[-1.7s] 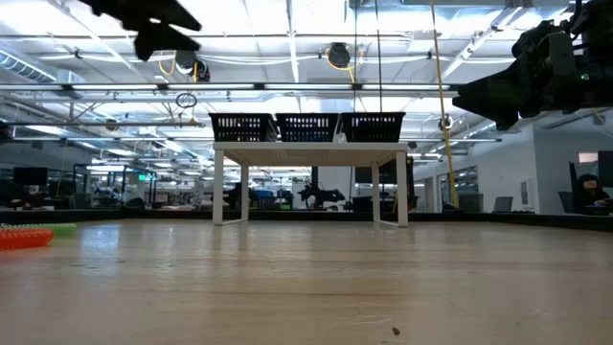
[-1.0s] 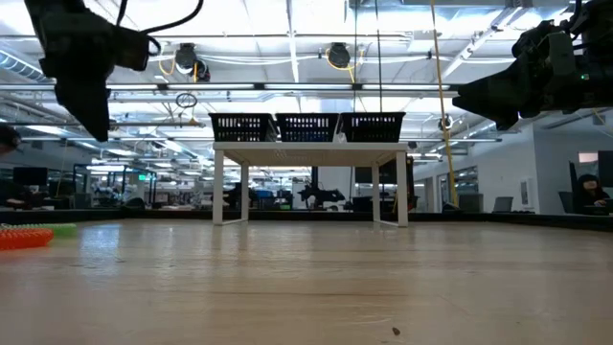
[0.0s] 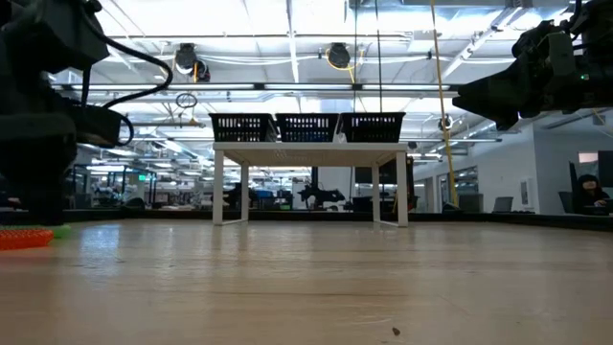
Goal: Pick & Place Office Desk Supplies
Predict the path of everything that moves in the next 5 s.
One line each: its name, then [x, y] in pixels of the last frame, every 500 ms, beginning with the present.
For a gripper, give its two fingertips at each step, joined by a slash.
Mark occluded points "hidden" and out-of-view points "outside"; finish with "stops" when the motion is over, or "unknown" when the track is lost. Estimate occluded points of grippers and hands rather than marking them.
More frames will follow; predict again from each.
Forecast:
green spiral wrist coil keychain: [35, 231] [35, 231] [42, 231] [40, 231] [27, 230] [26, 230] [31, 226] [76, 183] [196, 60] [242, 49] [251, 79]
robot's left gripper: [55, 239]/[57, 239] [59, 226]/[49, 219] [67, 242]/[57, 245] [67, 235]/[69, 239] [36, 220]/[47, 217] [16, 238]/[30, 240] [27, 240]/[31, 240] [87, 199]/[88, 199] [220, 52]/[220, 50] [254, 49]/[254, 48] [253, 81]/[254, 80]

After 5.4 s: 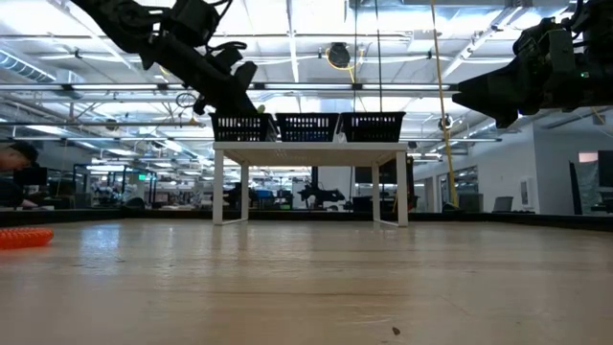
orange spiral wrist coil keychain: [15, 239] [15, 239] [15, 239] [15, 239] [15, 239] [15, 239] [15, 239] [17, 238] [49, 229] [124, 210] [169, 144]
robot's left gripper: [257, 115]/[258, 115] [254, 116]/[260, 114] [250, 91]/[260, 84] [205, 80]/[201, 62] [109, 162]/[110, 146] [36, 228]/[44, 214] [30, 250]/[32, 242] [25, 252]/[23, 247] [71, 241]/[71, 241] [140, 206]/[141, 206] [187, 109]/[187, 108]

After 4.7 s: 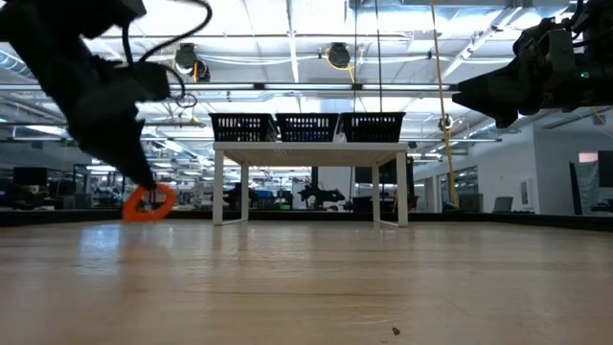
orange spiral wrist coil keychain: [148, 203] [179, 114] [191, 84] [201, 57] [203, 66] [229, 80] [245, 100] hidden hidden hidden hidden
robot's left gripper: [156, 188]/[156, 188] [183, 96]/[184, 96] [183, 40]/[183, 39] [195, 43]/[195, 42] [196, 61]/[196, 61] [226, 77]/[226, 76] [241, 100]/[242, 99] [241, 100]/[243, 99] [240, 97]/[245, 95] [247, 77]/[256, 70] [214, 50]/[208, 37]

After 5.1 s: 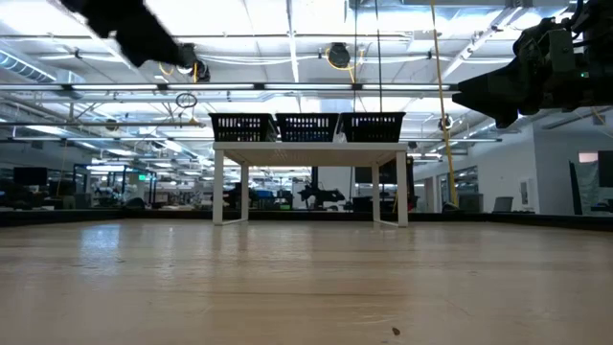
orange spiral wrist coil keychain: hidden hidden hidden hidden hidden [61, 159] [163, 68] [192, 71] [216, 70] [216, 57] [244, 93]
robot's left gripper: [189, 64]/[182, 50] [39, 148]/[20, 129] outside outside outside [58, 161]/[56, 161] [156, 77]/[156, 75] [184, 96]/[184, 95] [214, 78]/[215, 77] [213, 61]/[215, 60] [238, 94]/[239, 94]

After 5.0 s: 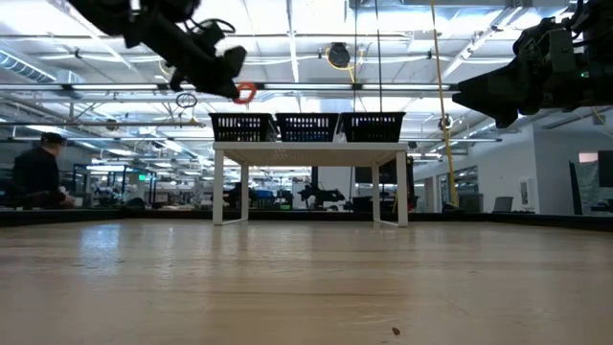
orange spiral wrist coil keychain: [244, 93] [257, 111] [251, 120] [248, 130] [249, 136] stops
purple spiral wrist coil keychain: hidden hidden hidden hidden hidden hidden hidden hidden [2, 248] [8, 247] [157, 130]
robot's left gripper: [238, 94]/[239, 94] [249, 114]/[251, 113] [248, 115]/[251, 115] [242, 114]/[256, 112] [269, 36]/[271, 20] outside [40, 68]/[18, 14] outside outside [1, 269]/[1, 269] [181, 139]/[181, 139]

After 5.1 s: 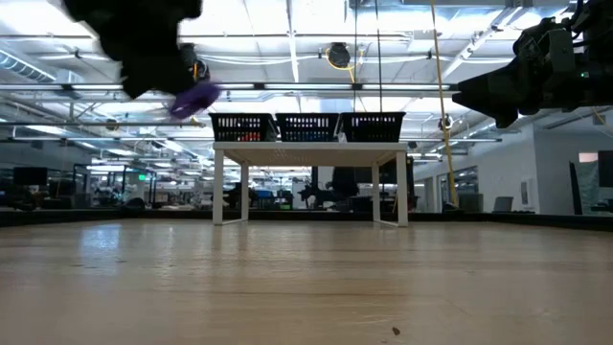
purple spiral wrist coil keychain: [194, 101] [252, 101] [252, 91] [231, 68] [243, 86] [264, 115] hidden hidden hidden hidden hidden
robot's left gripper: [207, 110]/[207, 109] [265, 96]/[265, 96] [256, 104]/[257, 104] [231, 53]/[232, 53] [246, 88]/[246, 88] [261, 111]/[262, 111] [254, 122]/[258, 121] [238, 109]/[253, 106] [184, 64]/[195, 57] [161, 100]/[168, 91] [180, 108]/[178, 95]

